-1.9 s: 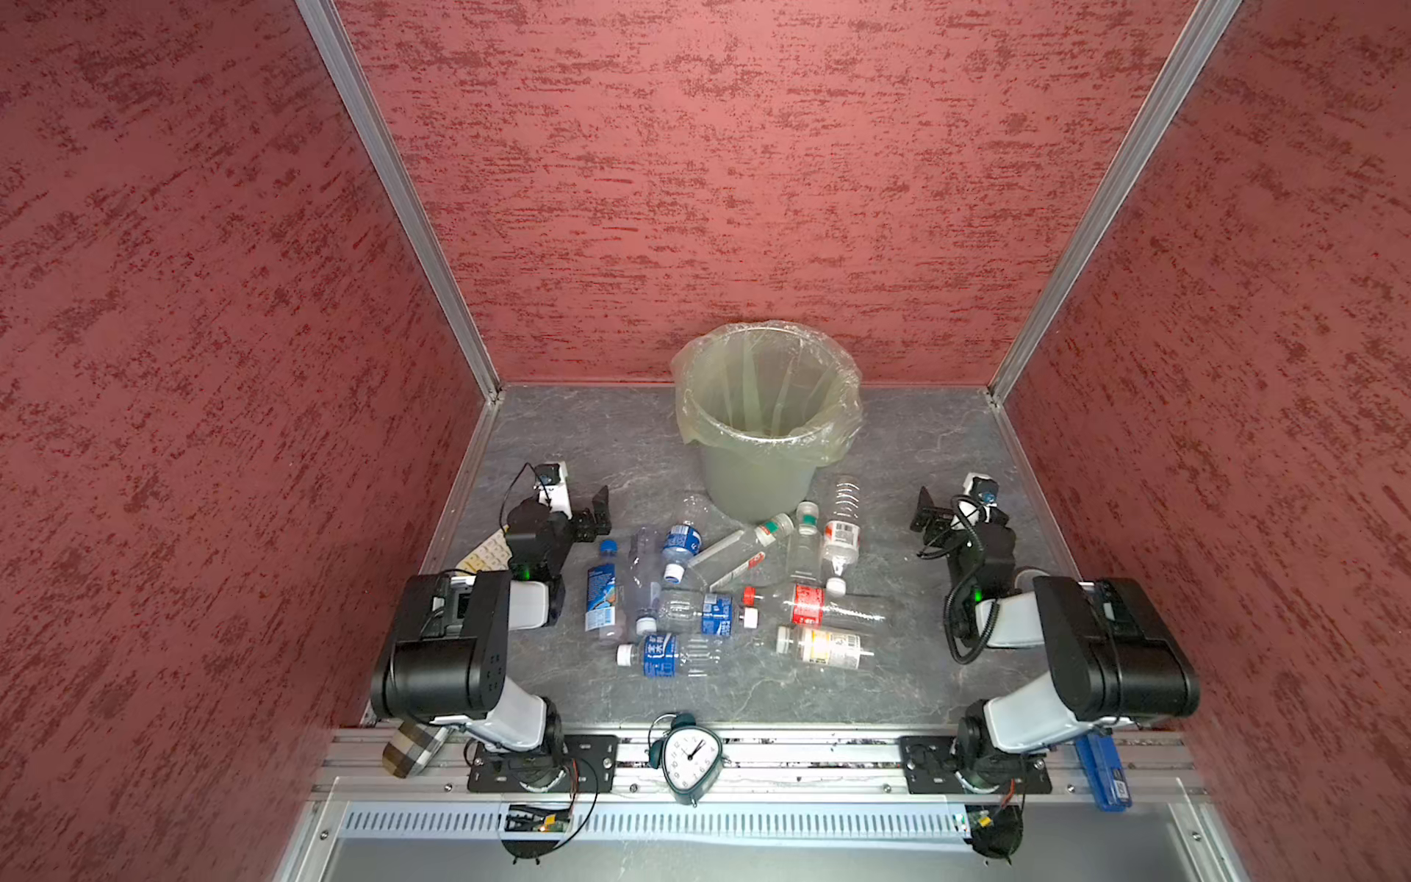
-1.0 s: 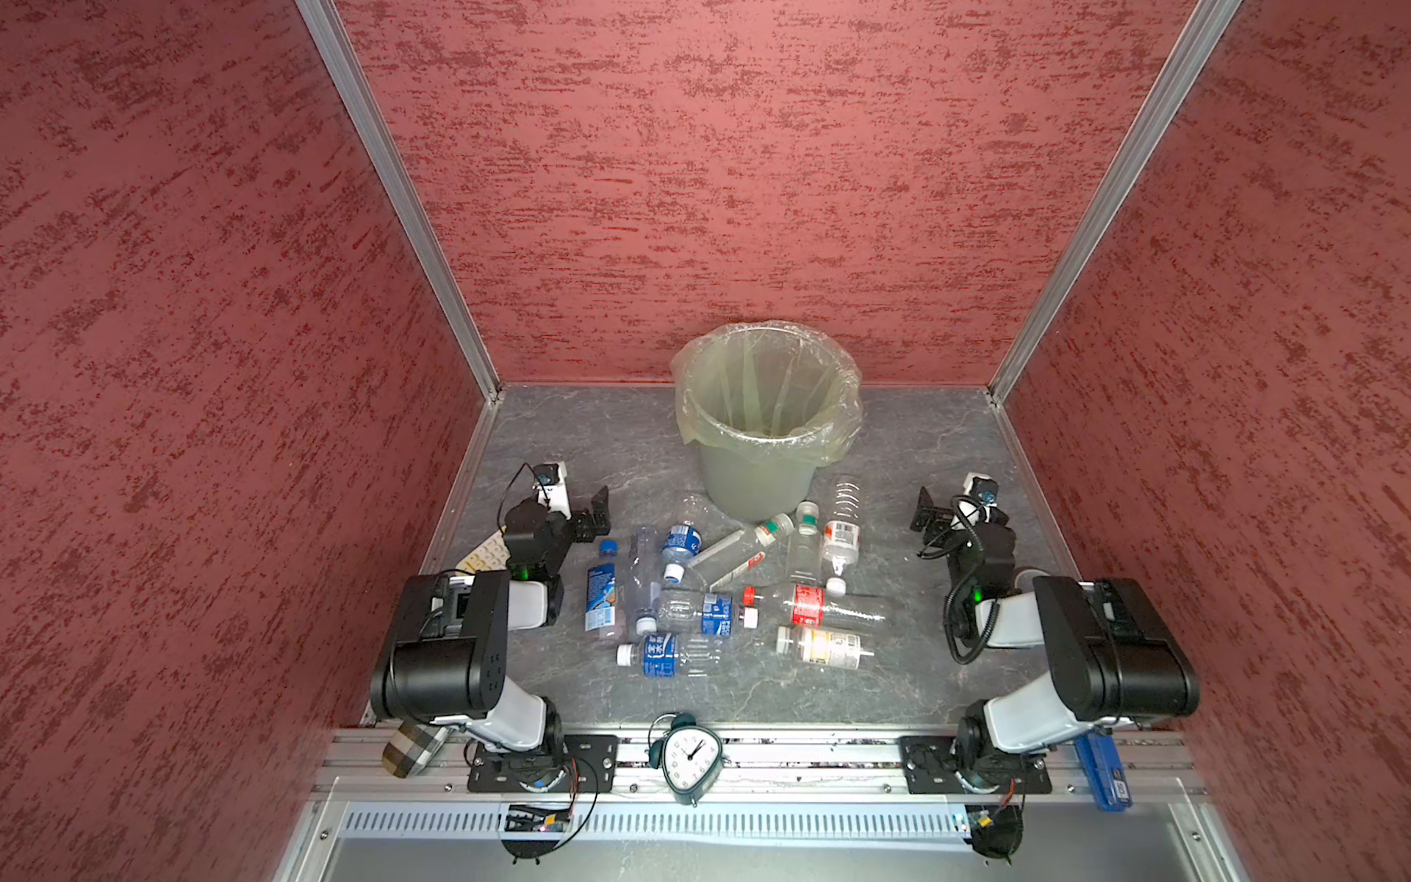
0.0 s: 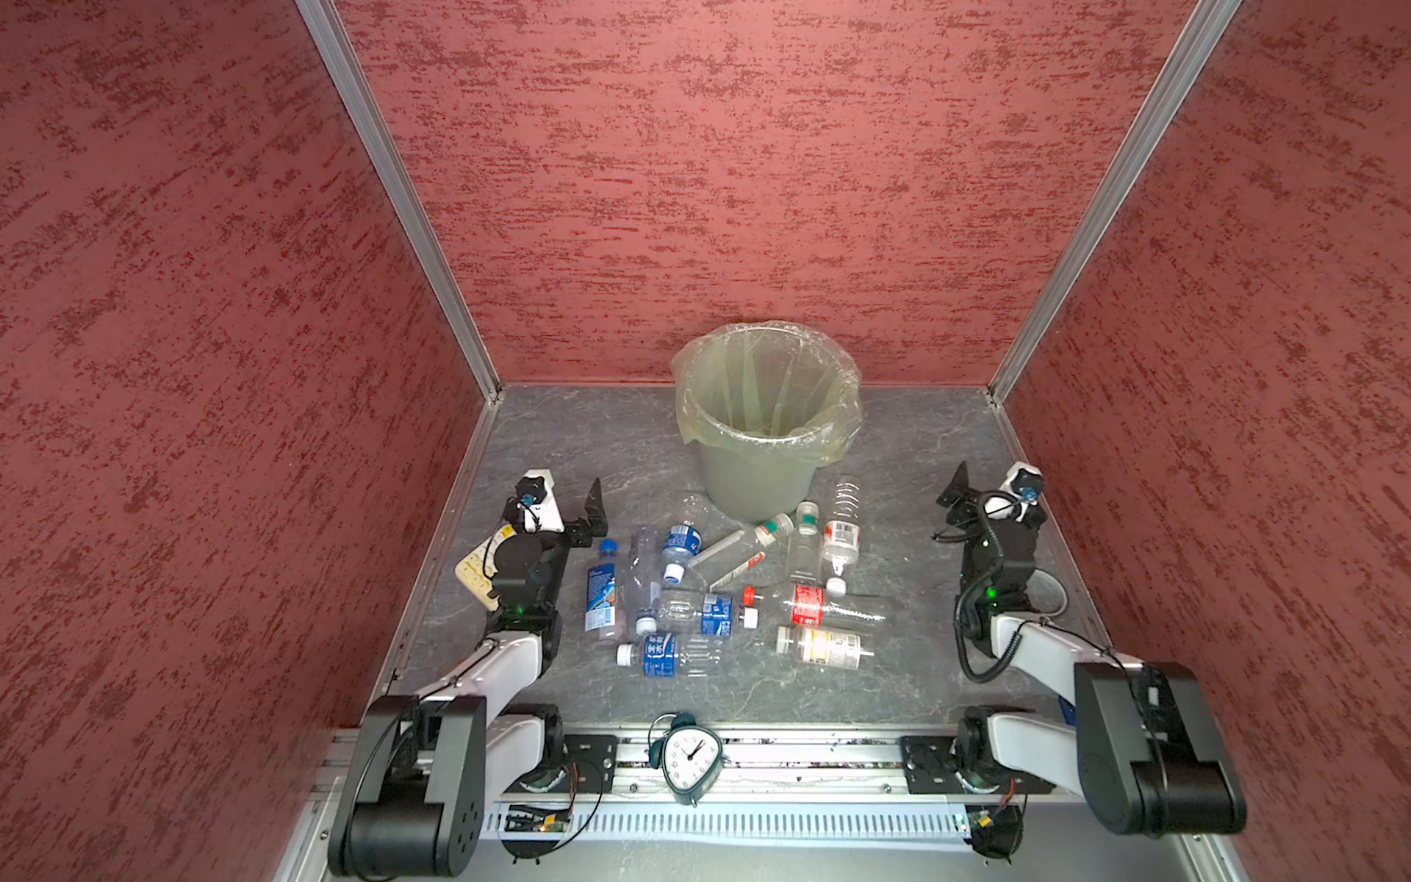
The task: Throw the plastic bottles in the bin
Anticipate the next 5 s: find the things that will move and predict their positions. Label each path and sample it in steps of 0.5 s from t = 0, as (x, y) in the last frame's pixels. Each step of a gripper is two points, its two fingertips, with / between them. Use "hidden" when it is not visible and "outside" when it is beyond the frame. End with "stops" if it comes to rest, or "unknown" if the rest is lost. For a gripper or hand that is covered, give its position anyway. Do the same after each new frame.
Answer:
robot's left gripper: (540, 482)/(597, 481) (532, 488)/(587, 469) (568, 542)/(621, 529) (574, 552)/(625, 540) stops
robot's right gripper: (964, 465)/(1021, 487) (997, 454)/(1046, 496) (917, 486)/(974, 510) (861, 508)/(908, 520) (839, 523)/(883, 534) (830, 523)/(873, 533) (834, 525)/(876, 534) (840, 526)/(880, 533) stops

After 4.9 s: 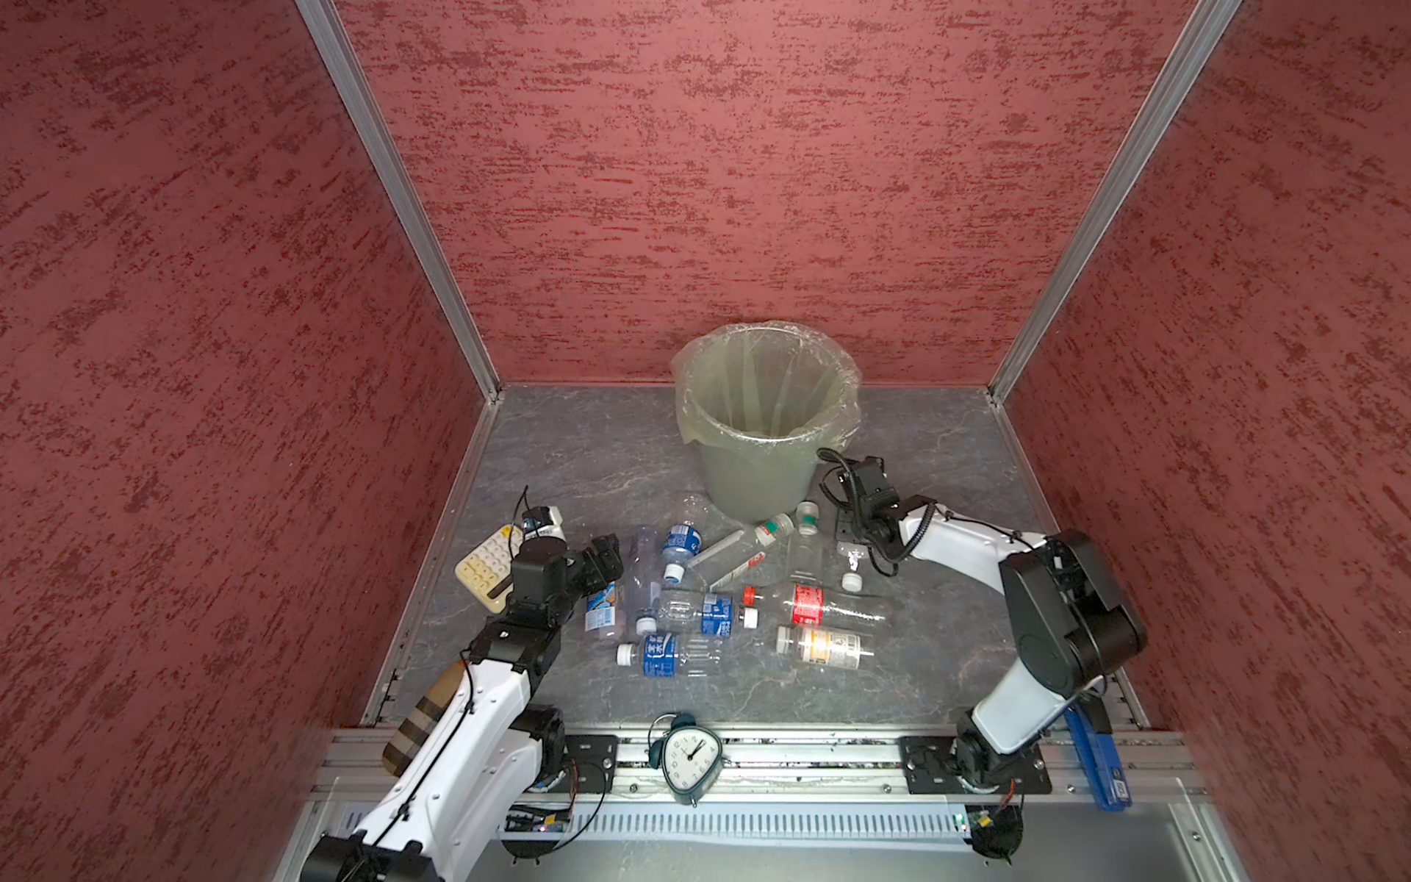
clear bottle with red and white label: (855, 527) (882, 523) (898, 510) (903, 499) (873, 484) (864, 419) hidden hidden hidden hidden hidden
robot's left gripper: (569, 557)/(614, 538) (572, 555)/(617, 537) (574, 553)/(619, 536) (584, 547)/(626, 535) (590, 544)/(631, 535) (589, 544)/(631, 535) (584, 546)/(630, 535) (577, 552)/(626, 539) (570, 568)/(620, 550) (566, 595)/(616, 573) (570, 603)/(619, 581)
robot's right gripper: (843, 521)/(870, 525) (870, 513)/(899, 519) (903, 502)/(934, 509) (886, 495)/(918, 497) (855, 501)/(887, 496) (827, 371)/(865, 370) (793, 299)/(856, 303) (841, 355)/(904, 359) (852, 473)/(909, 475) (864, 518)/(919, 520) (865, 535)/(918, 535)

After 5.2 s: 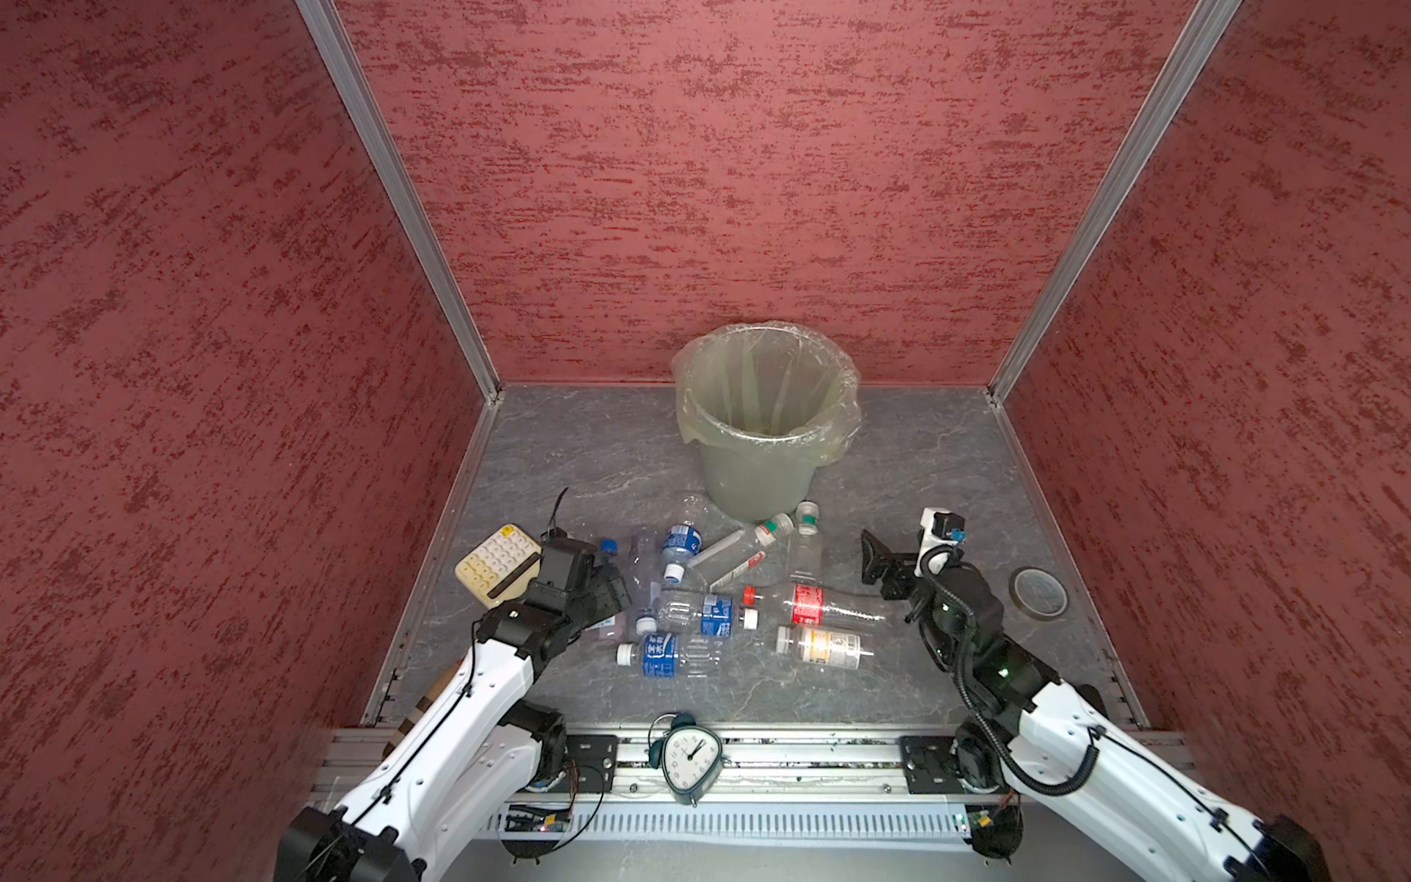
blue-capped bottle with blue label: (602, 591) (602, 591) (602, 591) (601, 590) (596, 582) (595, 567) (614, 546) (618, 531) (658, 445) (712, 335) hidden
robot's left gripper: (576, 605)/(623, 584) (582, 608)/(624, 590) (583, 611)/(624, 594) (584, 609)/(619, 593) (583, 599)/(609, 587) (584, 584)/(610, 573) (608, 564)/(633, 560) (614, 551)/(638, 551) (626, 495)/(652, 495) (718, 313)/(770, 310) (693, 332)/(747, 331)

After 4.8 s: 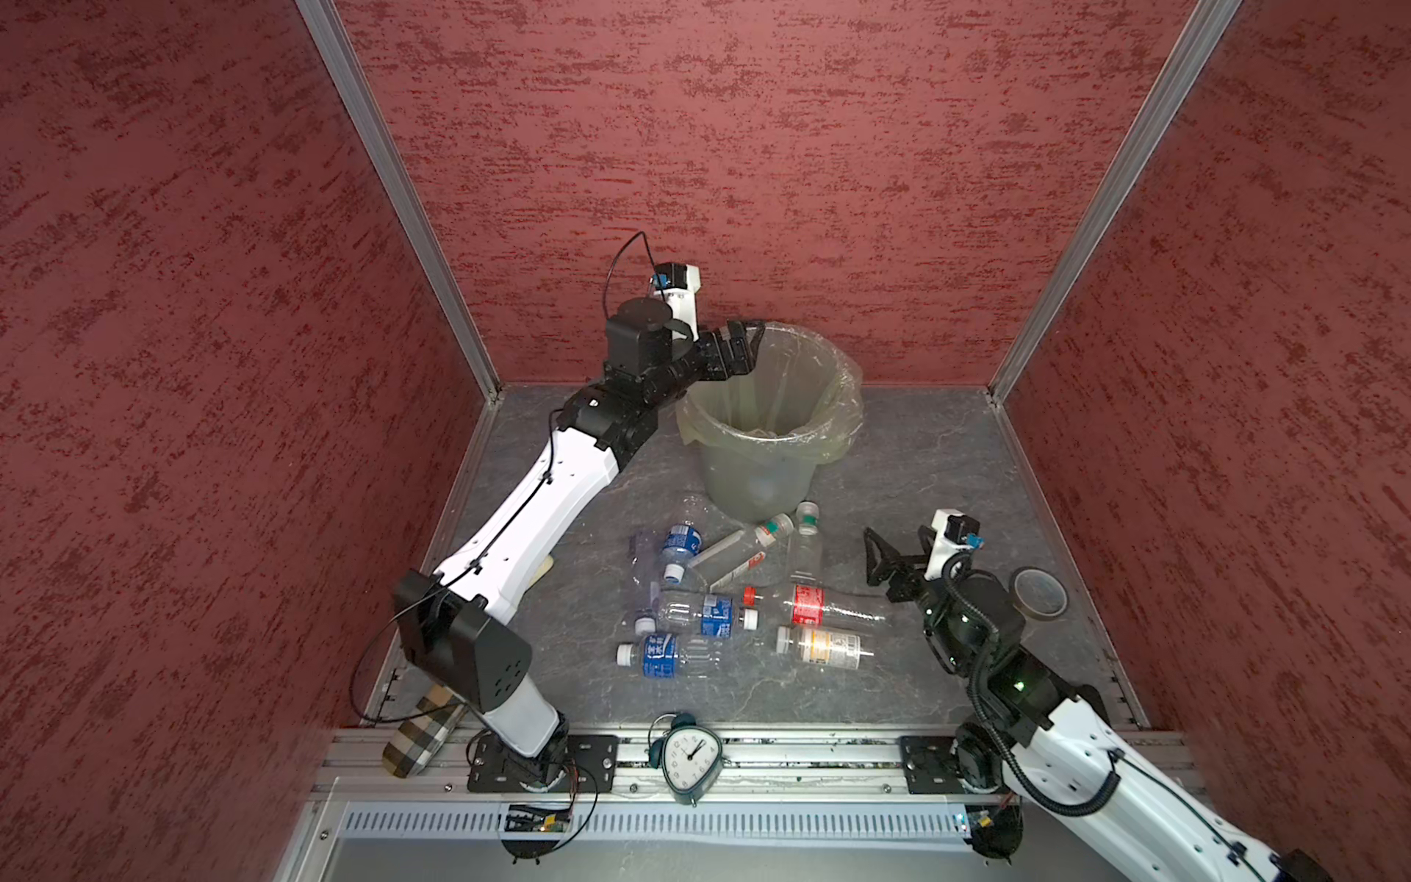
robot's left gripper: (708, 328)/(761, 324) (673, 370)/(727, 372) (642, 452)/(695, 455) (634, 526)/(684, 527) (627, 545)/(677, 547) stops
robot's right gripper: (866, 532)/(917, 530) (857, 538)/(908, 535) (848, 542)/(899, 539) (830, 517)/(880, 517) (801, 522)/(852, 523) (786, 527)/(835, 528) (780, 536)/(829, 537) (782, 540)/(824, 541) (787, 545)/(823, 546) (795, 542)/(824, 543) (812, 541)/(840, 543)

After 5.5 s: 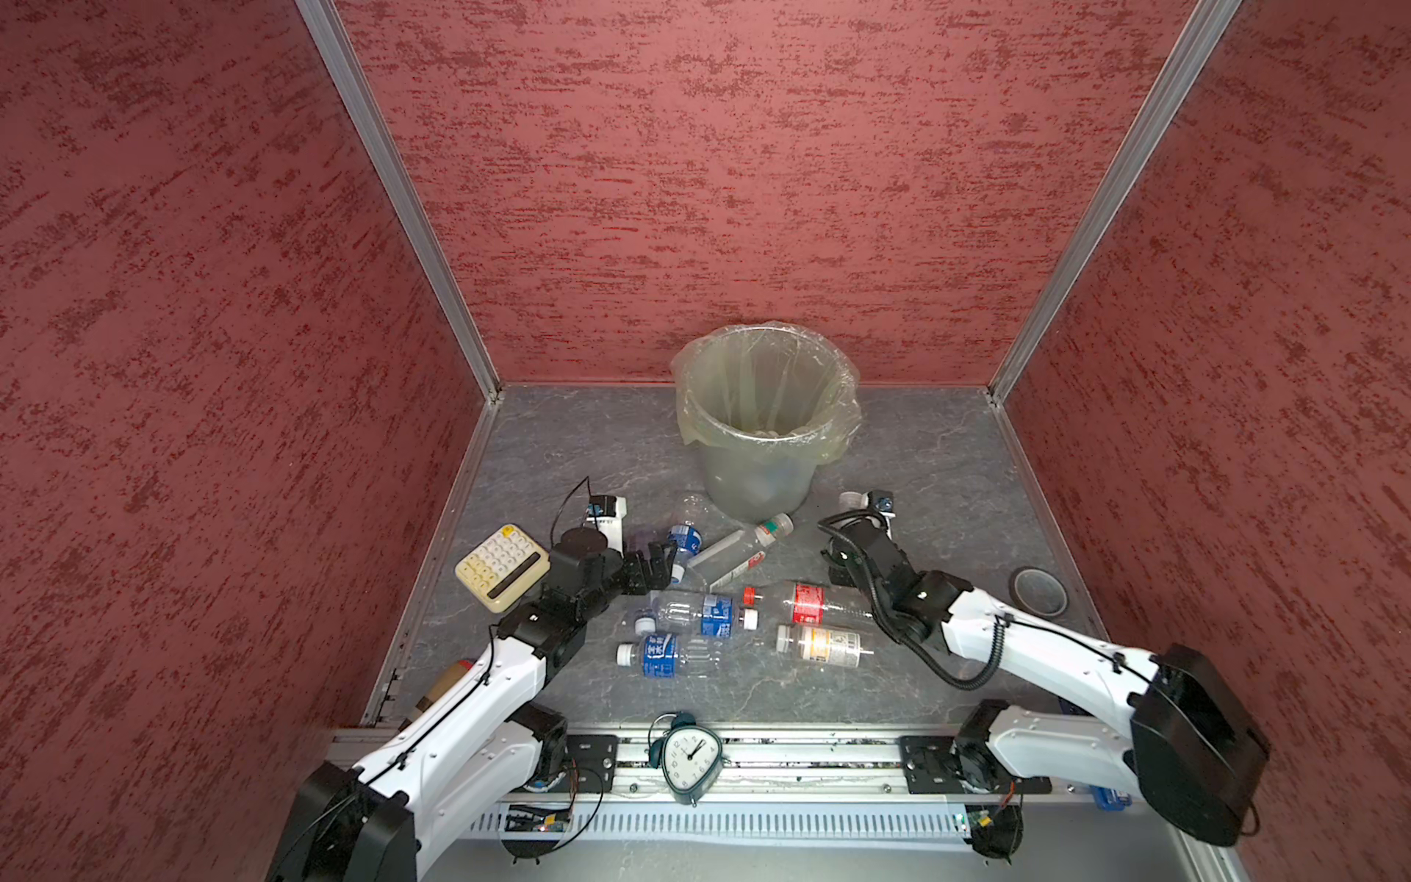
clear bottle with green neck band: (849, 538) (865, 539) (878, 538) (864, 493) (796, 362) (774, 424) stops
robot's left gripper: (627, 545)/(675, 545) (629, 546)/(677, 546) (628, 546)/(676, 545) (628, 546)/(677, 546) (624, 541)/(672, 540) (623, 542)/(671, 541) (622, 542)/(670, 541) (624, 549)/(674, 549) (618, 559)/(669, 556) (611, 569)/(665, 564) (612, 580)/(665, 573)
robot's right gripper: (835, 541)/(864, 545) (855, 546)/(884, 548) (866, 542)/(895, 542) (866, 514)/(895, 512) (765, 324)/(823, 324) (793, 317)/(860, 316) (839, 406)/(904, 404) (857, 484)/(917, 482) (853, 525)/(908, 518) stops

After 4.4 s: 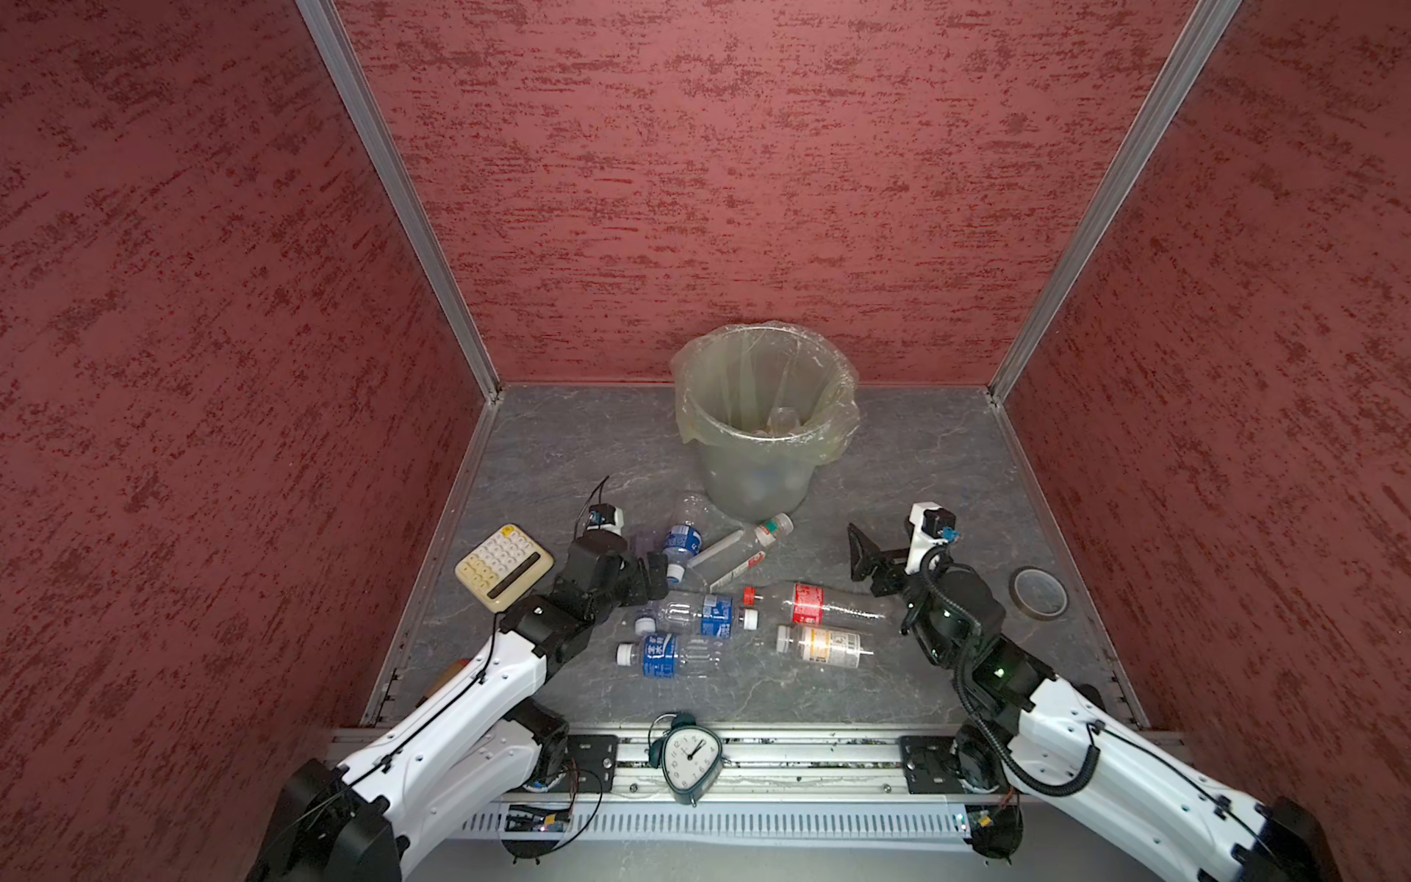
unlabelled clear bottle with white cap: (648, 580) (647, 580) (646, 580) (646, 580) (646, 580) (646, 580) (645, 579) (639, 571) (630, 559) stops
robot's left gripper: (613, 566)/(666, 561) (611, 577)/(665, 570) (618, 581)/(665, 575) (619, 575)/(661, 568) (622, 575)/(657, 568) (623, 575)/(658, 567) (629, 573)/(654, 568) (622, 560)/(647, 554) stops

